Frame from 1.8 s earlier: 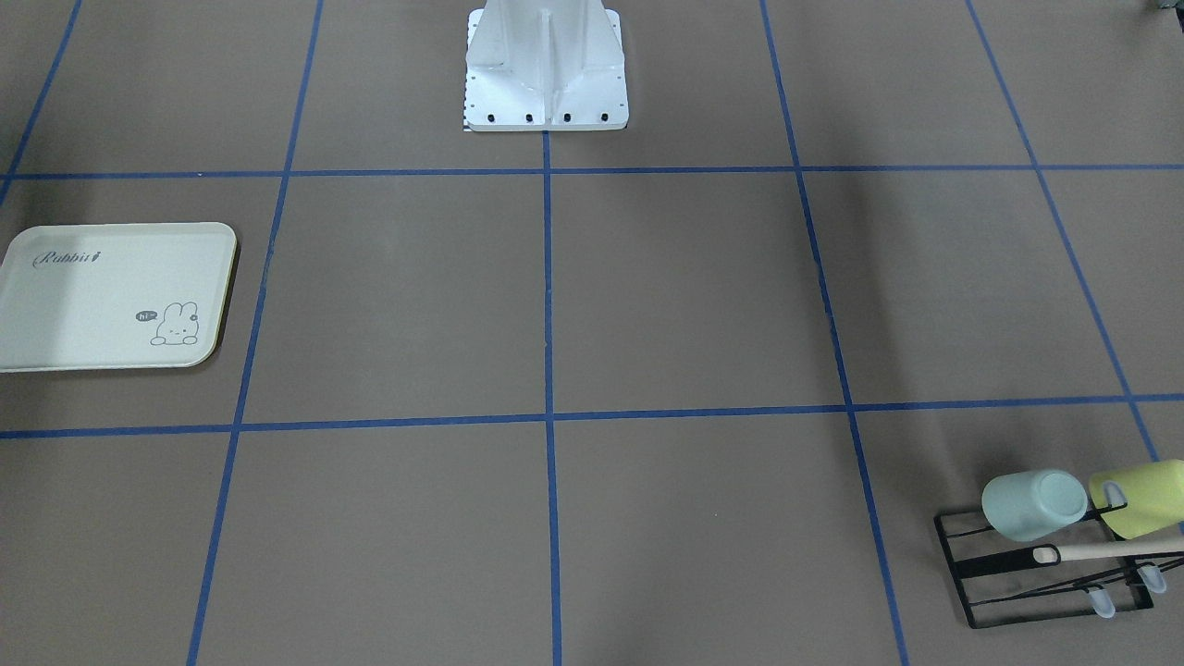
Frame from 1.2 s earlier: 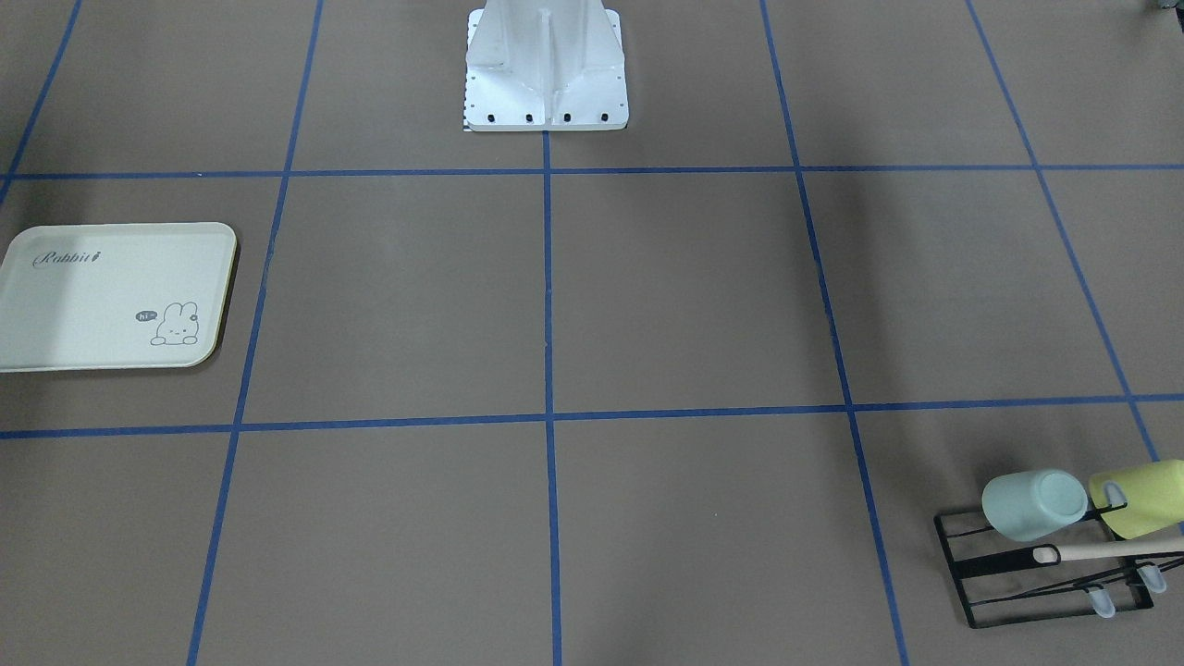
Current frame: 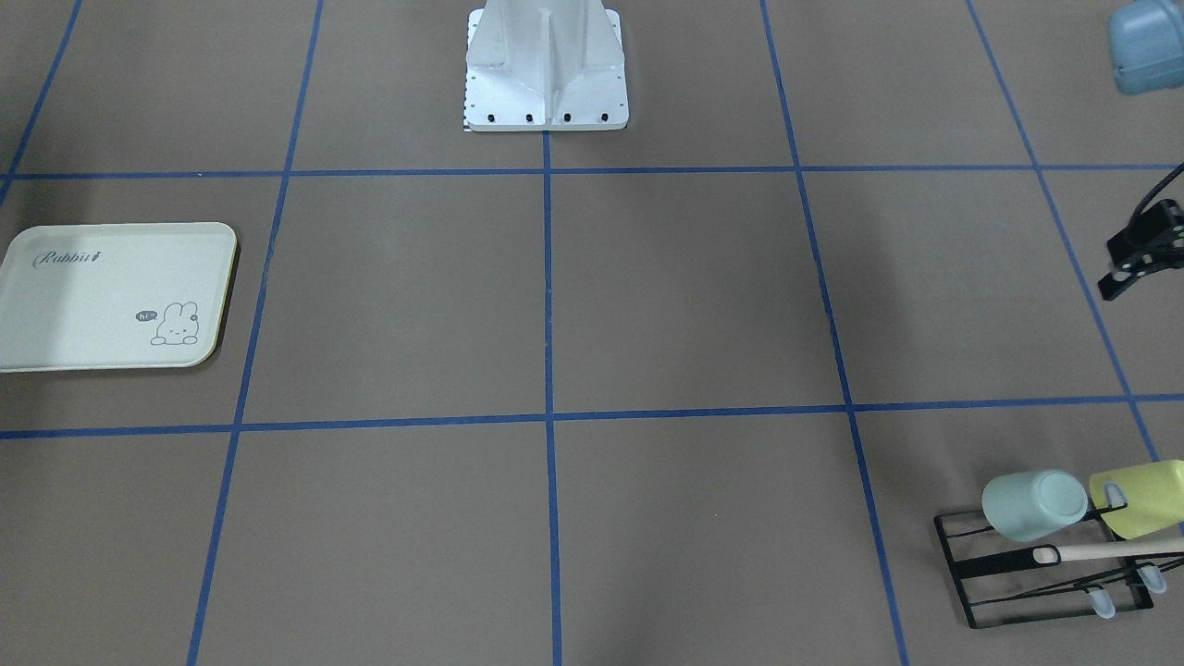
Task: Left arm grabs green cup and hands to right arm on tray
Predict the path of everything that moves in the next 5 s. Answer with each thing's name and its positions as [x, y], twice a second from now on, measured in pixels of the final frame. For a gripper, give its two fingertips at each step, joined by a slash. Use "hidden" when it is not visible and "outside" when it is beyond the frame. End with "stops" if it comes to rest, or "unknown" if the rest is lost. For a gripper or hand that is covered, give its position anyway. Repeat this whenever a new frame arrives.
pale green cup: [1034, 503] [1034, 503] [1034, 503] [1034, 503] [1034, 503] [1034, 503] [1034, 503] [1028, 504] [1022, 503] [1031, 461] [1040, 418]
robot's left gripper: [1172, 316]/[1082, 303] [1097, 394]/[1017, 396] [1112, 437]/[1031, 452] [1112, 478]/[1034, 494] [1095, 482]/[1019, 499] [1089, 483]/[1014, 500] [1088, 493]/[1013, 510] [1084, 502]/[1011, 518] [1072, 508]/[1020, 518] [1132, 499]/[1076, 509] outside/[1131, 444]

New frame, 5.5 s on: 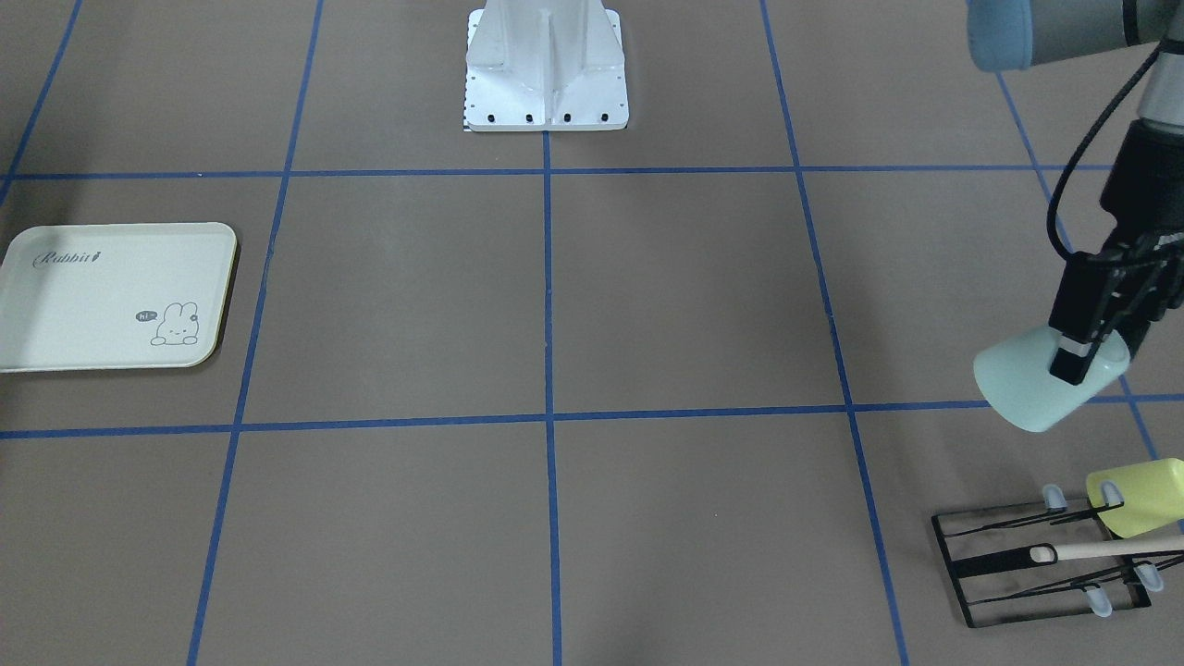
pale green cup: [1049, 376] [933, 338] [817, 301] [701, 263] [653, 233] [610, 200] [577, 162] [547, 129] [545, 126] [539, 121] [528, 115]
robot's left gripper: [1117, 363]/[1070, 380] [913, 289]/[892, 297] [776, 269]/[755, 269] [742, 257]/[721, 256] [712, 238]/[692, 234] [634, 190]/[615, 181] [592, 149]/[580, 136] [580, 133]/[571, 118] [579, 134]/[570, 118] [579, 137]/[570, 121] [568, 132]/[560, 116]
robot's right gripper: outside outside outside outside [154, 373]/[100, 405] [264, 299]/[228, 342] [338, 193]/[303, 257] [395, 133]/[360, 204] [418, 87]/[395, 172] [422, 71]/[411, 157] [427, 64]/[419, 152]

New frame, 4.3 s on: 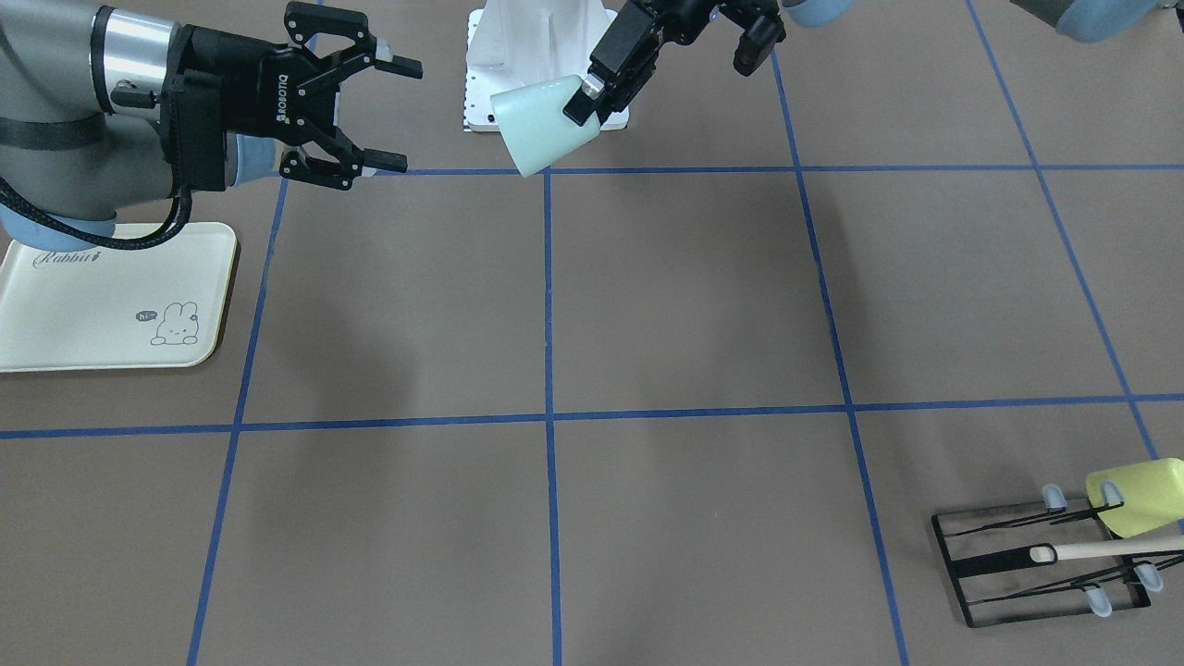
pale green cup: [544, 124] [533, 118] [523, 112] [517, 109] stops
robot's left gripper: [579, 135]/[571, 120] [575, 137]/[567, 121] [558, 125]/[550, 109] [550, 119]/[542, 103] stops
robot's right gripper: [423, 76]/[409, 163] [422, 64]/[414, 152] [441, 66]/[434, 150] [460, 65]/[453, 145] [474, 61]/[467, 137] [481, 61]/[475, 128] [486, 60]/[480, 121] [487, 59]/[482, 115] [489, 63]/[484, 111] [491, 68]/[488, 105] [492, 72]/[489, 100]

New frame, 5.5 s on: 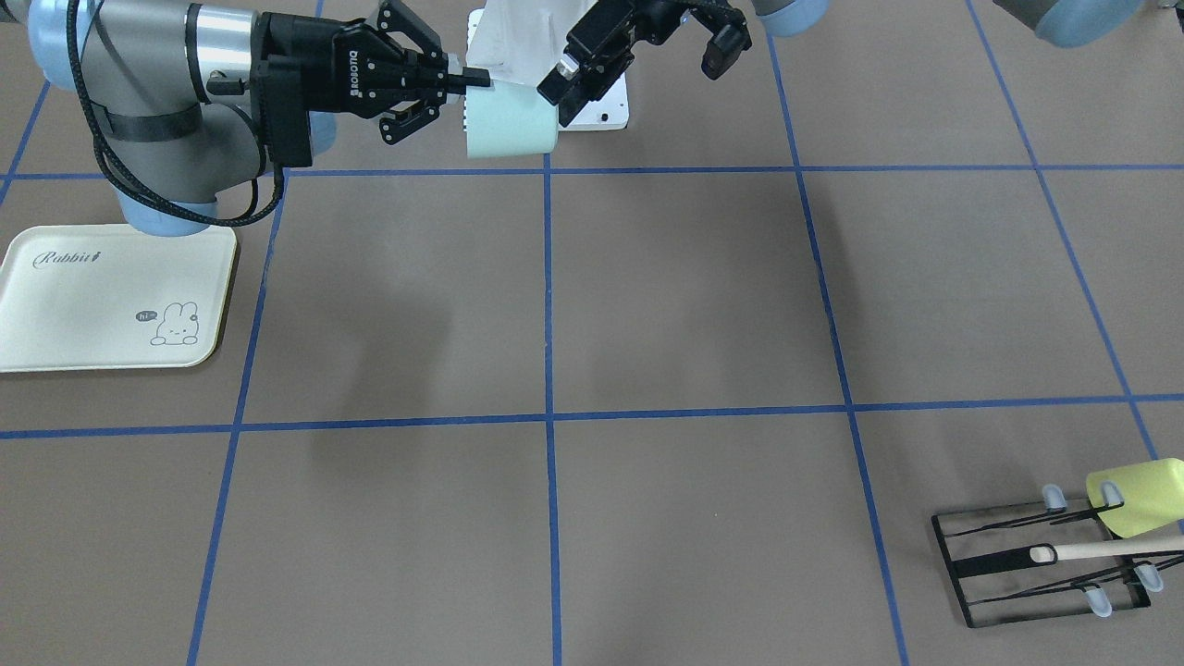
pale green cup: [511, 118] [437, 185] [355, 255] [171, 362] [76, 390] [48, 344] [41, 286] [43, 276] [44, 265] [61, 267] [76, 268]
robot's left gripper: [555, 122]/[543, 100] [556, 121]/[543, 98] [562, 127]/[541, 97] [605, 171]/[555, 139] [721, 197]/[647, 180] [846, 218]/[761, 214] [898, 224]/[812, 223] [906, 228]/[821, 228] [906, 233]/[822, 234] stops
robot's right gripper: [491, 83]/[491, 87] [475, 97]/[475, 101] [350, 216]/[349, 219] [170, 335]/[168, 338] [72, 369]/[69, 370] [75, 337]/[73, 338] [58, 256]/[54, 256] [65, 233]/[62, 233] [96, 238]/[92, 239] [107, 252]/[103, 253] [111, 268]/[107, 269]

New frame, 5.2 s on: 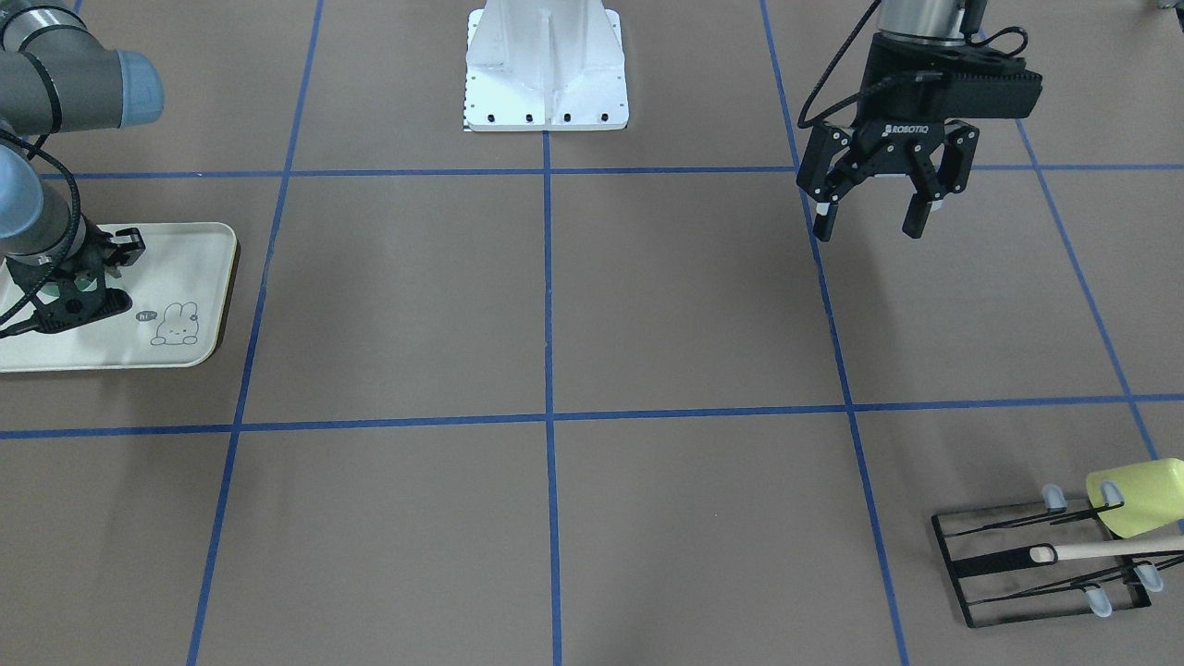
robot's left gripper: [907, 236]/[823, 238] [906, 236]/[823, 238] [919, 237]/[832, 239] [1062, 245]/[967, 243] outside/[1158, 221] outside outside outside stops
robot's right gripper: [116, 271]/[105, 274] [132, 251]/[63, 270] [43, 224]/outside outside outside outside outside outside outside stops

